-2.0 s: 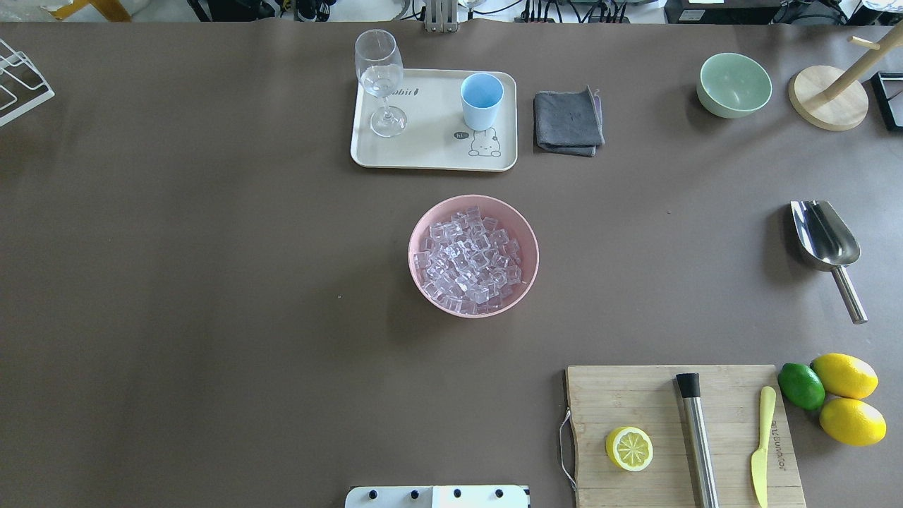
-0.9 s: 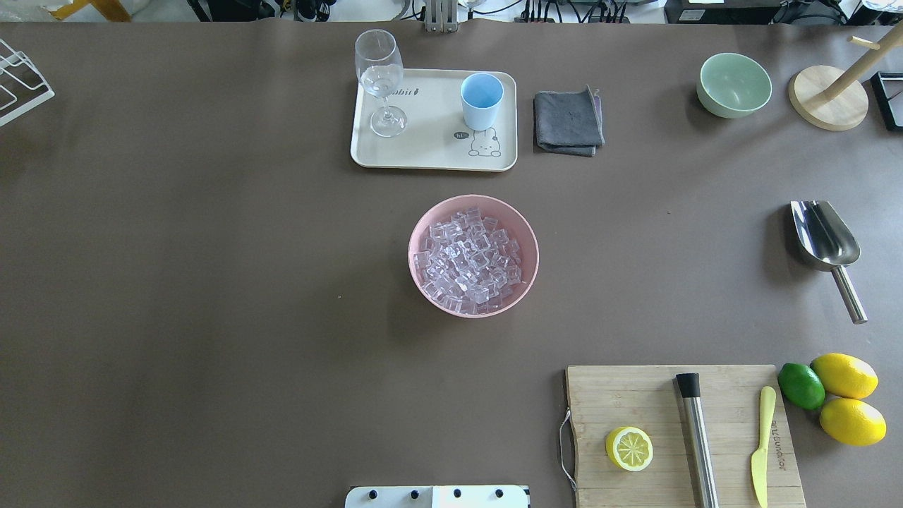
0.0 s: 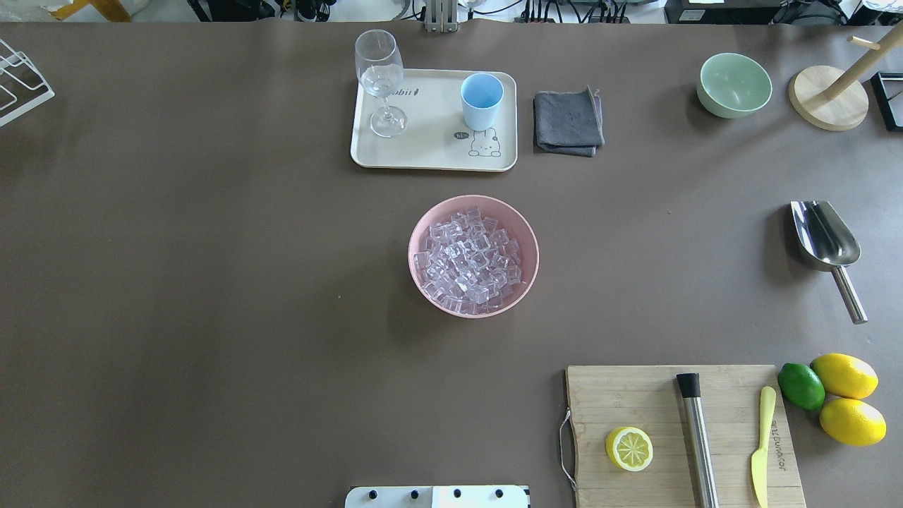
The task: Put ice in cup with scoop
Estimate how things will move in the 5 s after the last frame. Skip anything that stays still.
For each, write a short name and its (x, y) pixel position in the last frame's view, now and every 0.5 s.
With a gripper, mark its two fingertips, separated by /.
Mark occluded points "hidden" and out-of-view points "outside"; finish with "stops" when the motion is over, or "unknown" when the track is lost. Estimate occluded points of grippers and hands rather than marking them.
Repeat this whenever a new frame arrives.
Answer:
metal scoop: (830, 250) (830, 250) (830, 250) (829, 249) (829, 248) (828, 246) (817, 225) (803, 197) (748, 174) (715, 184) (669, 197)
robot's left gripper: outside outside outside/(27, 215) (157, 205)/(179, 243) (273, 276)/(280, 323) (331, 283)/(333, 332) (375, 262)/(377, 310) (383, 254)/(384, 303) (383, 251)/(387, 299) (410, 251)/(416, 298) (419, 251)/(426, 298)
robot's right gripper: outside (871, 249)/outside (840, 273)/(886, 272) (829, 297)/(876, 294) (828, 305)/(861, 302) (837, 303)/(849, 302) (835, 297)/(847, 295) (830, 264)/(842, 259) (800, 224)/(805, 213) (789, 205)/(790, 191) (753, 199)/(751, 185)

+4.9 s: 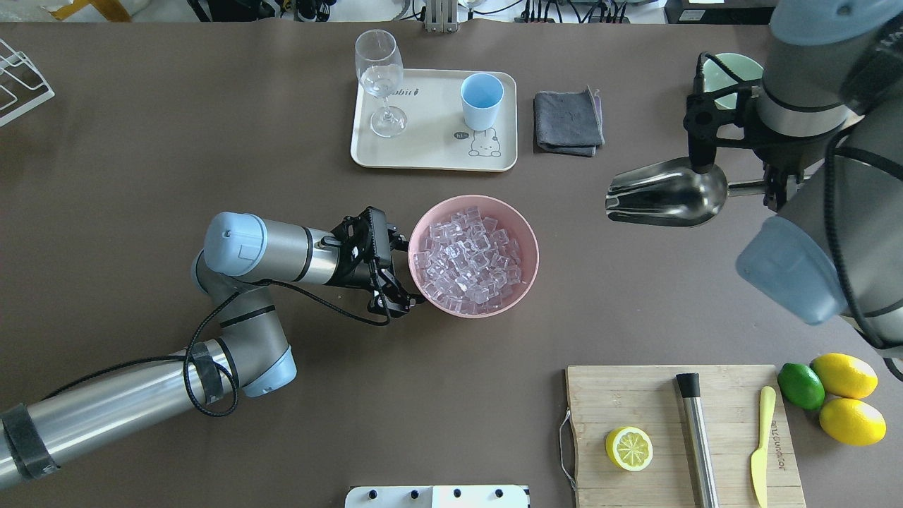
metal scoop: (684, 193) (634, 204) (606, 207) (581, 213) (560, 219) (541, 223) (530, 227) (529, 229) (530, 232) (525, 232) (520, 233)
pink bowl of ice: (473, 255) (475, 254) (476, 254) (476, 254) (475, 254) (471, 254) (475, 252) (481, 247) (486, 243) (481, 245) (477, 247)
portion of clear ice cubes: (477, 257) (479, 256) (480, 255) hidden hidden hidden hidden (485, 240) (487, 237) stops
robot's right gripper: (771, 203)/(769, 189) (717, 186)/(714, 172) (676, 196)/(672, 183) (642, 202)/(638, 189) (626, 209)/(622, 197) (608, 215)/(605, 203) (594, 217)/(591, 206) (592, 229)/(590, 217) (595, 240)/(595, 228) (582, 244)/(582, 232) (586, 249)/(587, 237)

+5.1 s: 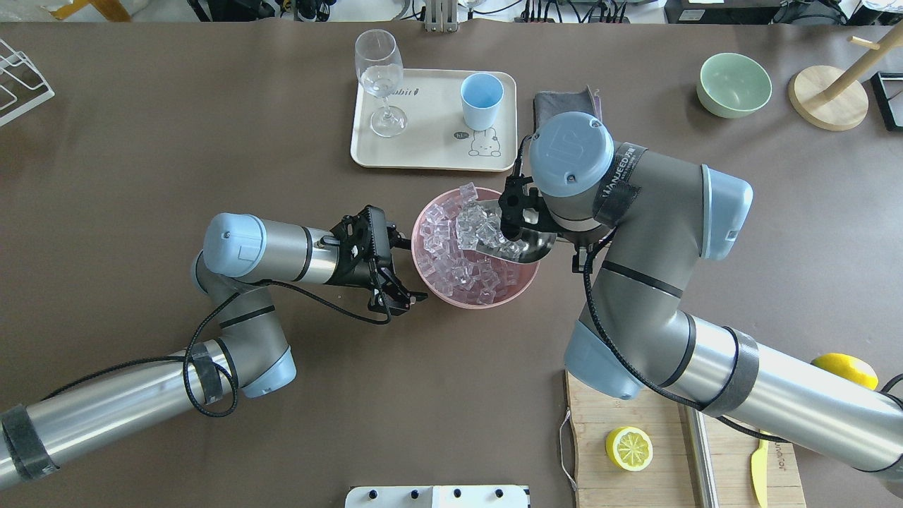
metal scoop: (519, 233) (518, 227) (556, 183) (622, 118) (648, 73) (605, 77) (572, 87) (557, 87) (546, 83) (543, 88) (542, 91)
portion of clear ice cubes: (487, 231) (488, 228) (530, 183) (600, 115) (624, 68) (579, 70) (547, 81) (533, 84) (523, 80) (516, 89) (507, 100)
robot's left gripper: (417, 249)/(424, 296) (417, 249)/(425, 296) (417, 249)/(424, 296) (396, 246)/(405, 293) (345, 244)/(358, 292) (274, 228)/(298, 272) (220, 208)/(251, 250) (192, 207)/(224, 246) (70, 194)/(113, 224) outside outside
robot's right gripper: (587, 251)/(588, 238) (577, 254)/(578, 241) (611, 221)/(613, 209) (679, 170)/(684, 160) (690, 139)/(698, 132) (649, 132)/(658, 125) (615, 142)/(624, 135) (597, 132)/(606, 125) (589, 122)/(598, 116) (591, 122)/(599, 115) (596, 127)/(603, 120)

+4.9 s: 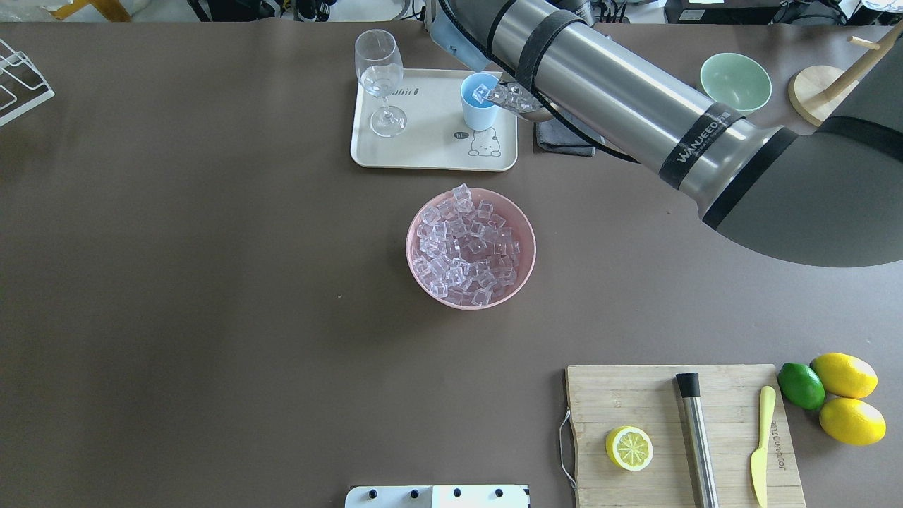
metal scoop: (540, 92) (544, 89) (559, 82) (573, 75) (576, 62) (612, 47) (694, 59) (794, 101) (882, 143) (891, 193) (883, 211)
portion of clear ice cubes: (508, 97) (505, 107) (488, 128) (473, 148) stops
robot's right gripper: (592, 127)/(600, 120) (614, 119)/(619, 112) (618, 116)/(623, 109) (634, 95)/(640, 87) (637, 87)/(643, 80) (660, 70)/(668, 62) (752, 103)/(763, 95) (831, 159)/(846, 154) (888, 230)/(902, 230) (894, 267)/outside (876, 277)/(886, 279)

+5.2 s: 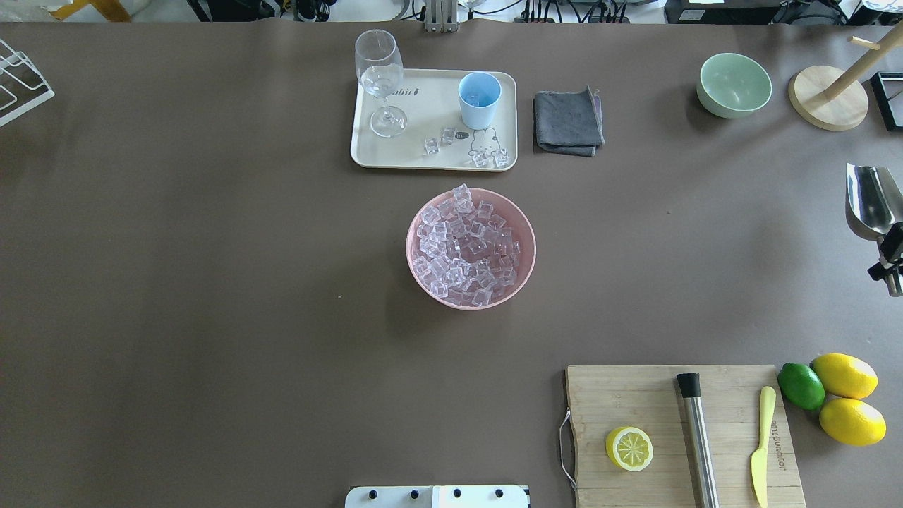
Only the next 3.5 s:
metal scoop: (878, 217) (851, 230) (844, 235) stops
robot's right gripper: (862, 278)/(872, 281) (841, 287)/(851, 290) (831, 282)/(848, 287) (833, 241)/(878, 249) outside outside outside outside

